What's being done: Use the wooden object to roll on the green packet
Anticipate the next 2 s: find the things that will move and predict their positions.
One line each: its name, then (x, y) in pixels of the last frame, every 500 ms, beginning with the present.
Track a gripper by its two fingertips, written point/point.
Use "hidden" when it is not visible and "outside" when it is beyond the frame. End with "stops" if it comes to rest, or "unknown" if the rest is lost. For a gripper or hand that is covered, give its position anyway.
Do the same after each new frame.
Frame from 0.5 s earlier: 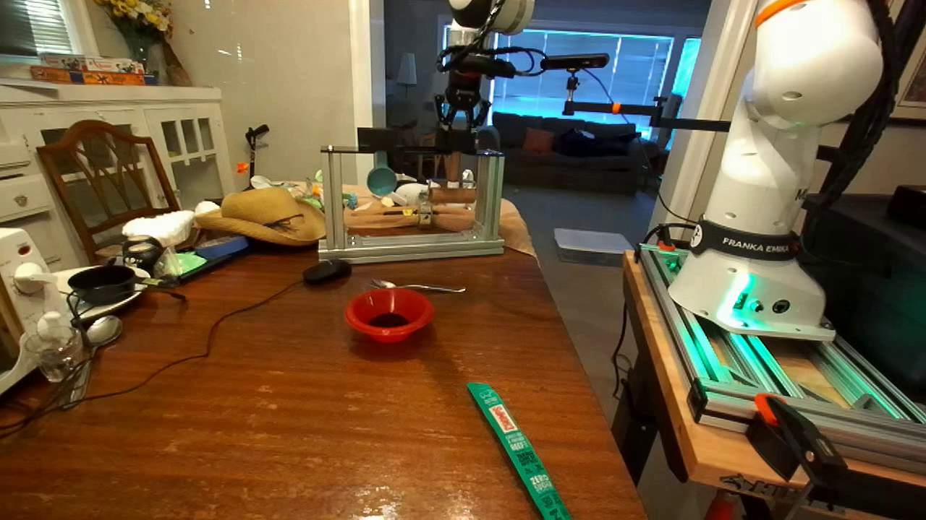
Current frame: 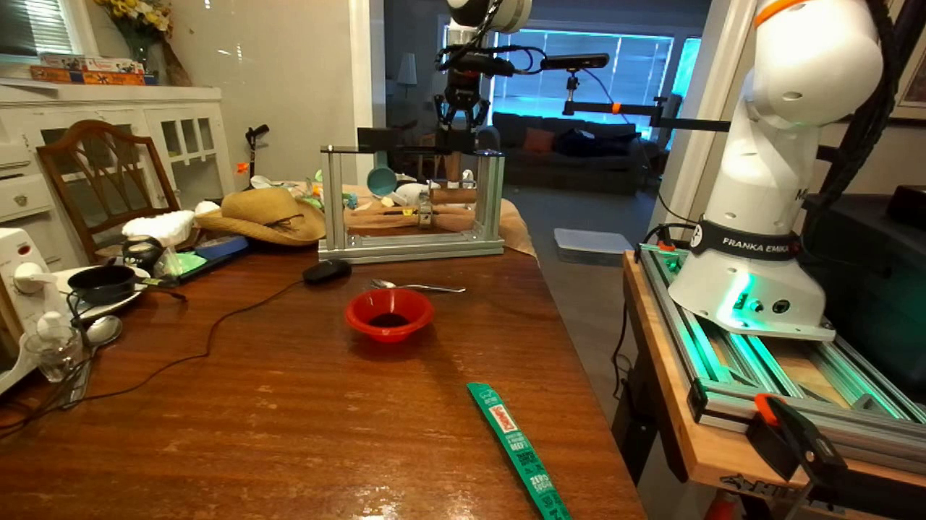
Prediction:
gripper: (466, 143)/(449, 142) (468, 141)/(440, 139) (469, 130)/(434, 126) (479, 117)/(444, 112) (509, 122)/(479, 125)

